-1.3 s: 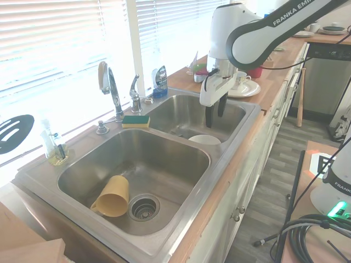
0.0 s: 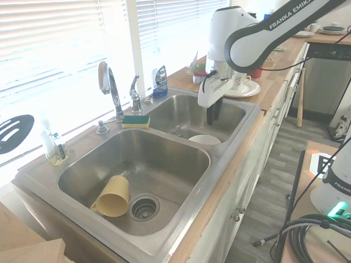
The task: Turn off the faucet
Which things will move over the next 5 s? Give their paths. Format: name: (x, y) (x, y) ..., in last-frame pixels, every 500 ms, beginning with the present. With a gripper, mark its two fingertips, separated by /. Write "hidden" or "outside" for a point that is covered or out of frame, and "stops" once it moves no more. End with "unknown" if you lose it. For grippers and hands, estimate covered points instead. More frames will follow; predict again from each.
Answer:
black two-finger robot gripper: (210, 125)/(216, 120) (191, 112)/(194, 109) (168, 96)/(170, 95) (144, 76)/(146, 76) (137, 79)/(139, 78) (143, 91)/(145, 90) (147, 96)/(149, 96) (143, 89)/(145, 89) (133, 71)/(135, 71) (135, 76)/(137, 76) (138, 81)/(140, 80)

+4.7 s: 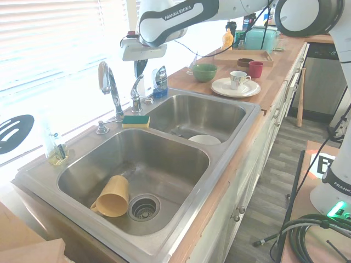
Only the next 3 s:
black two-finger robot gripper: (137, 78)/(138, 78) (139, 82)/(140, 82) (144, 91)/(145, 90) (149, 99)/(151, 99) (159, 109)/(161, 108) (191, 112)/(193, 111) (209, 116)/(211, 115)

